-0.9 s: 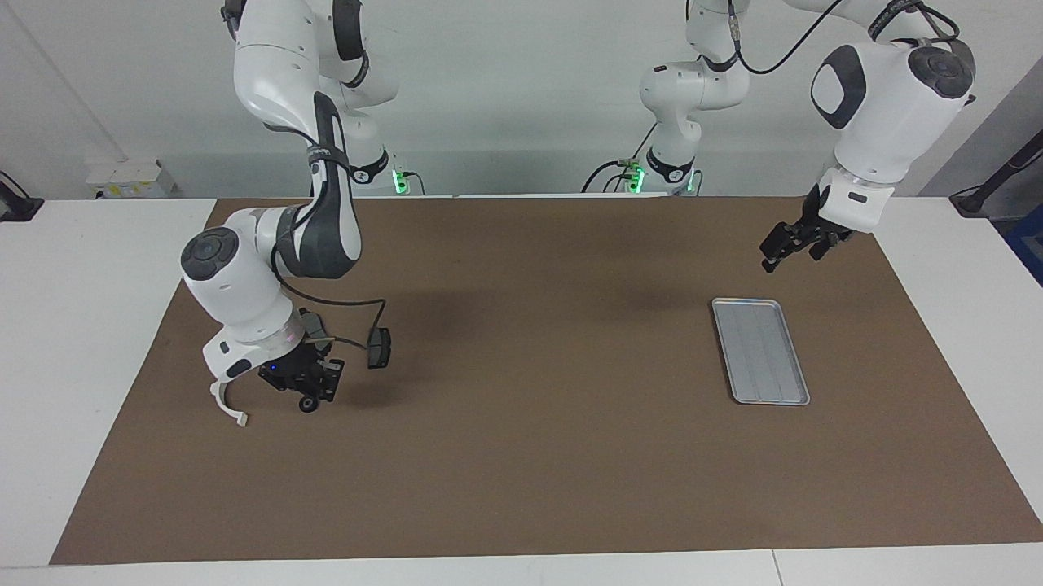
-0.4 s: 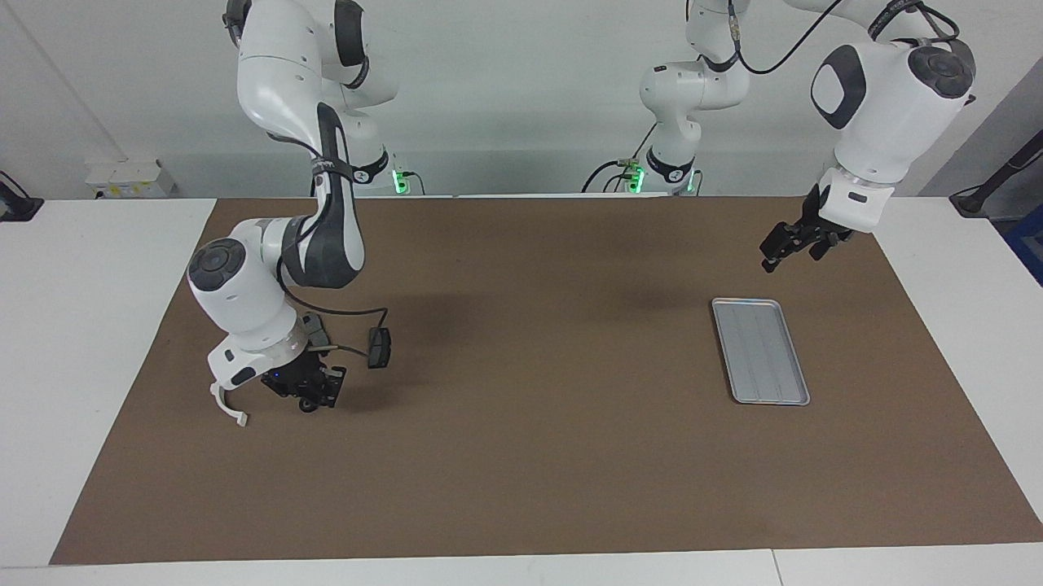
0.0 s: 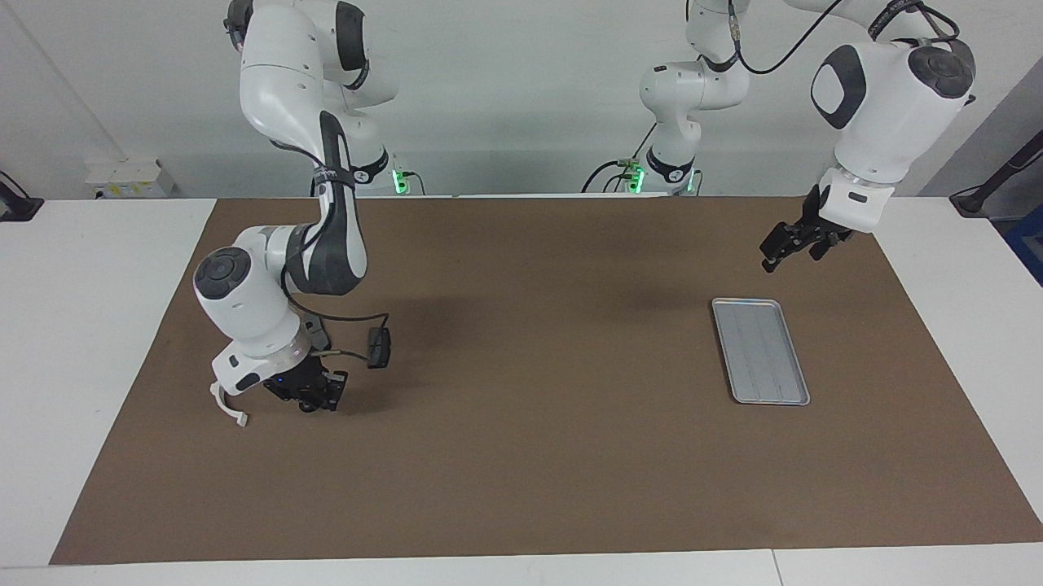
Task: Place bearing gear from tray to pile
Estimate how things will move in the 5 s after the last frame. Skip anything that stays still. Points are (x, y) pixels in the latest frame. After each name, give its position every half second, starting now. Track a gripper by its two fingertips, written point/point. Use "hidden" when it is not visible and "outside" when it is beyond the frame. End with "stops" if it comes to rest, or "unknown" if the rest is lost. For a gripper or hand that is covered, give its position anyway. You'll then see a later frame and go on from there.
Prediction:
robot's right gripper: (318, 407)/(332, 407) (330, 407)/(343, 407) (338, 405)/(351, 405) (337, 405)/(351, 405) (337, 405)/(351, 405) (337, 405)/(351, 405) (329, 405)/(358, 404) (327, 401)/(364, 400) (302, 372)/(354, 368) (249, 304)/(308, 300) (198, 254)/(261, 254)

